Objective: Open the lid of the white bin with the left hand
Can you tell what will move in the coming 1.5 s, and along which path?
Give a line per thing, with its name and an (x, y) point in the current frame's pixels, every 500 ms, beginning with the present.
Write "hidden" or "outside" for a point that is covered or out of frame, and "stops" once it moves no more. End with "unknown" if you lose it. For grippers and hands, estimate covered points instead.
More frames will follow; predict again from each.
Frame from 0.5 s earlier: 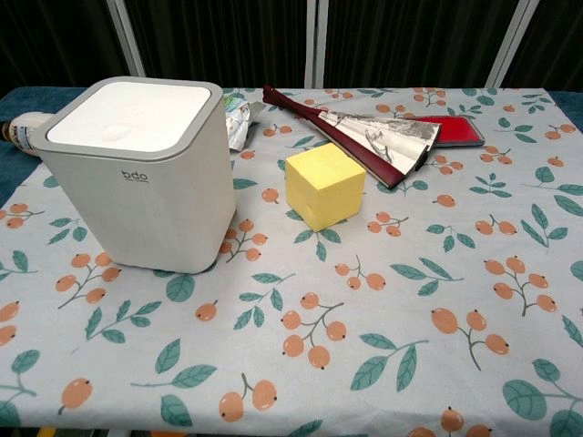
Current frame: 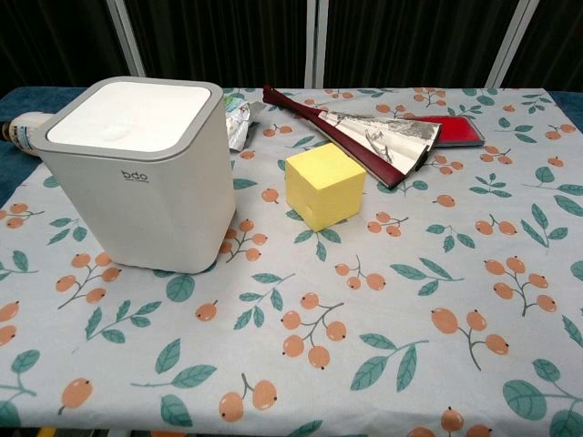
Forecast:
white bin with hinged lid: (141, 170) (141, 170) (147, 169) (141, 148)

